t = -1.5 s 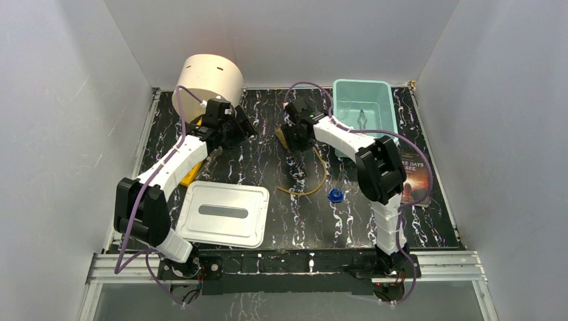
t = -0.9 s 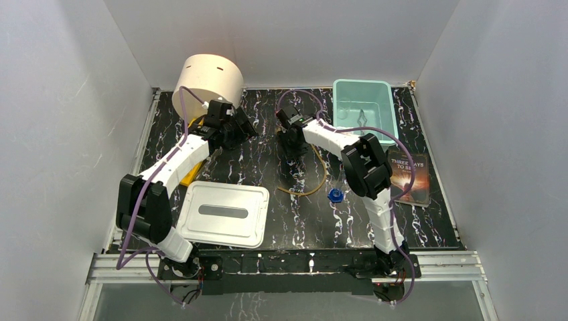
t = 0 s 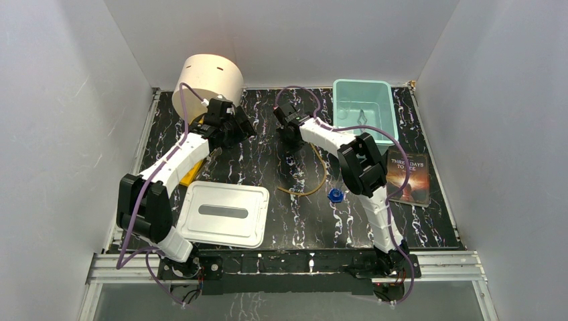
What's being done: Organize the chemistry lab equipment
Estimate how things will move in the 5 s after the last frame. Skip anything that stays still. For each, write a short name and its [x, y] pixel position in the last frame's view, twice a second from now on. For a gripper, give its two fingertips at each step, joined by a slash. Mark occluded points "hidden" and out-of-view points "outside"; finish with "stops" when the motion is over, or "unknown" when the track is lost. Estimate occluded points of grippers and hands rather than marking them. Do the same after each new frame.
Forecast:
brown bristle test-tube brush: hidden hidden [363, 78] [360, 84] [351, 100] [343, 116] [340, 120] hidden [340, 120] stops
robot's left gripper: [237, 143]/[256, 132] [226, 123]/[246, 114] [227, 123]/[247, 113] [229, 123]/[250, 112] [233, 127]/[252, 117] [233, 129]/[253, 118] [233, 129]/[253, 118] [232, 132]/[252, 121] [233, 133]/[253, 122] [237, 137]/[256, 126] [238, 137]/[257, 126]
robot's right gripper: [292, 152]/[292, 152] [292, 128]/[292, 128] [343, 102]/[343, 102] [359, 107]/[359, 107] [346, 124]/[346, 124] [340, 133]/[343, 133] [343, 112]/[351, 113] [309, 124]/[320, 122] [311, 159]/[326, 157] [318, 170]/[327, 169] [316, 171]/[323, 170]

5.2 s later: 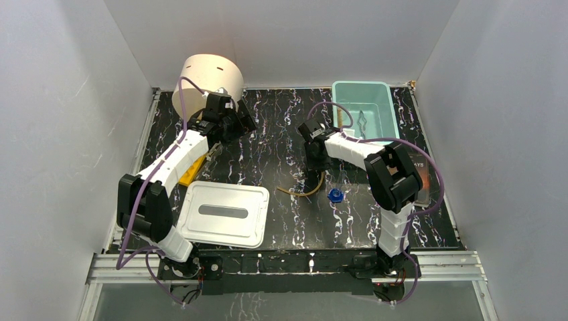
tan rubber tubing: [312, 169] [311, 171] [310, 172] [305, 160] [309, 108] [339, 100] [356, 104] [358, 114] [361, 117] [365, 122] [366, 124]
robot's right gripper: [314, 171]/[321, 170] [317, 169]/[322, 169] [320, 170]/[329, 169] [321, 169]/[321, 169] [307, 131]/[307, 131] [349, 81]/[349, 81] [387, 69]/[387, 69] [374, 105]/[374, 105] [383, 125]/[383, 125] [390, 131]/[390, 131] [390, 132]/[390, 132]

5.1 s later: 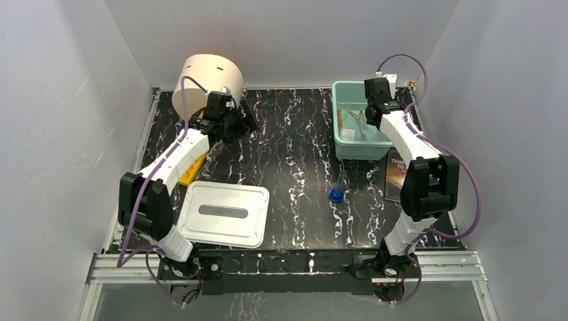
graduated cylinder with blue base: [338, 184] [338, 184] [338, 184] [338, 184] [332, 181] [318, 175] [298, 166] [287, 164] [281, 162] stops
robot's left gripper: [241, 137]/[260, 127] [243, 137]/[262, 127] [251, 139]/[271, 129] [254, 140]/[273, 130] [253, 140]/[273, 130] [255, 142]/[274, 133] [266, 160]/[280, 158] [279, 170]/[286, 173] [279, 171]/[283, 175] [282, 175]/[284, 178] [284, 172]/[286, 174]
robot's right gripper: [380, 121]/[388, 122] [362, 119]/[380, 122] [332, 165]/[353, 165] [337, 179]/[349, 179] [339, 174]/[345, 174] [326, 166]/[331, 165] [299, 152]/[303, 152] [288, 147]/[291, 147] [284, 147]/[287, 147] [283, 147]/[288, 147] [288, 135]/[301, 137]

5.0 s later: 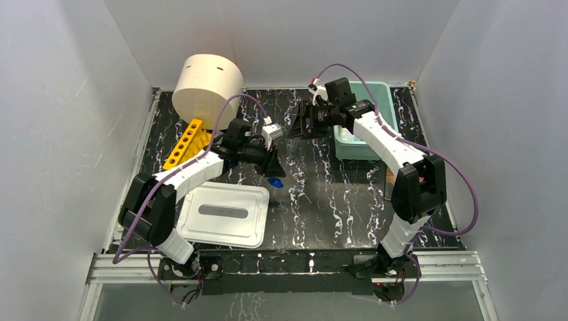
graduated cylinder with blue base: [281, 160] [287, 152] [293, 141] [294, 139] [306, 124] [340, 112] [352, 122] [353, 133] stops
robot's left gripper: [284, 172]/[286, 175] [290, 164]/[292, 165] [295, 152]/[298, 152] [297, 150]/[300, 150] [294, 147]/[303, 147] [289, 135]/[301, 136] [288, 132]/[301, 134] [285, 134]/[299, 136] [283, 134]/[298, 137] [279, 135]/[296, 138] [276, 137]/[293, 139]
robot's right gripper: [288, 136]/[300, 137] [290, 128]/[304, 130] [291, 134]/[303, 136] [290, 136]/[293, 137] [300, 123]/[304, 123] [345, 102]/[349, 103] [353, 114]/[357, 114] [349, 127]/[353, 126] [350, 131]/[354, 131] [351, 130]/[356, 131] [350, 130]/[360, 131]

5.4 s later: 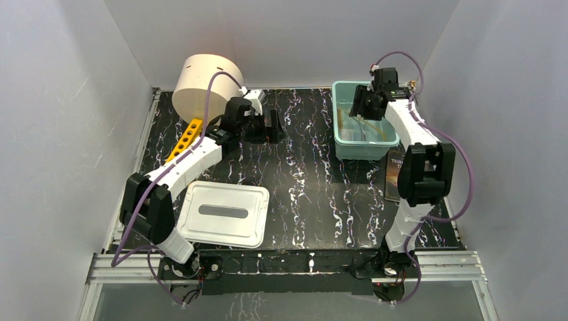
clear plastic funnel: hidden hidden [220, 139] [220, 139] [220, 139] [220, 139] [219, 139] [228, 133] [258, 115] [288, 97] [329, 103]
robot's left gripper: [263, 135]/[286, 136] [236, 140]/[262, 137] [215, 139]/[236, 134] [202, 125]/[226, 116] [202, 128]/[227, 118] [204, 133]/[229, 123] [203, 133]/[228, 123] [204, 135]/[229, 125] [204, 136]/[228, 126] [207, 134]/[231, 123] [208, 122]/[231, 110]
robot's right gripper: [350, 115]/[363, 118] [334, 103]/[349, 104] [297, 130]/[311, 128] [254, 146]/[262, 144] [229, 141]/[236, 138] [223, 131]/[230, 128] [222, 133]/[226, 132] [221, 133]/[221, 133] [233, 140]/[233, 140] [247, 127]/[247, 127] [314, 87]/[314, 87]

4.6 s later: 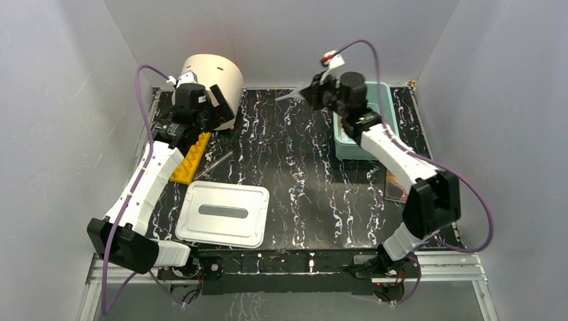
brown bristle test-tube brush: [340, 120] [340, 120] [340, 120] [340, 120] [340, 120] [340, 120] hidden hidden hidden [316, 120] [316, 120]
tan rubber tubing: hidden hidden [366, 124] [366, 124] [366, 124] [366, 124] [364, 124] [349, 124] [343, 123] stops
graduated cylinder with blue base: hidden hidden [354, 134] [354, 134] [354, 134] [354, 134] [352, 134] [338, 134] [332, 133] stops
clear plastic funnel: [294, 94] [338, 105] [365, 116] [364, 133] [364, 135] [364, 135] [362, 135] [348, 135] [342, 133] stops
teal plastic bin: [364, 119] [364, 119] [364, 119] [364, 119] [364, 119] [364, 119] [361, 120] [349, 120] [342, 118] stops
robot's left gripper: [207, 122]/[230, 110] [224, 120]/[245, 109] [230, 123]/[250, 112] [230, 124]/[250, 112] [230, 124]/[250, 114] [233, 126]/[253, 116] [234, 132]/[253, 122] [234, 133]/[254, 123] [234, 133]/[254, 123] [222, 115]/[245, 106] [190, 90]/[219, 79]
robot's right gripper: [301, 91]/[301, 91] [376, 94]/[376, 94] [371, 122]/[371, 122] [370, 131]/[370, 131] [360, 113]/[371, 114] [332, 120]/[348, 122] [320, 127]/[334, 127] [311, 127]/[319, 126] [305, 126]/[315, 124] [303, 110]/[316, 108] [260, 163]/[269, 155]

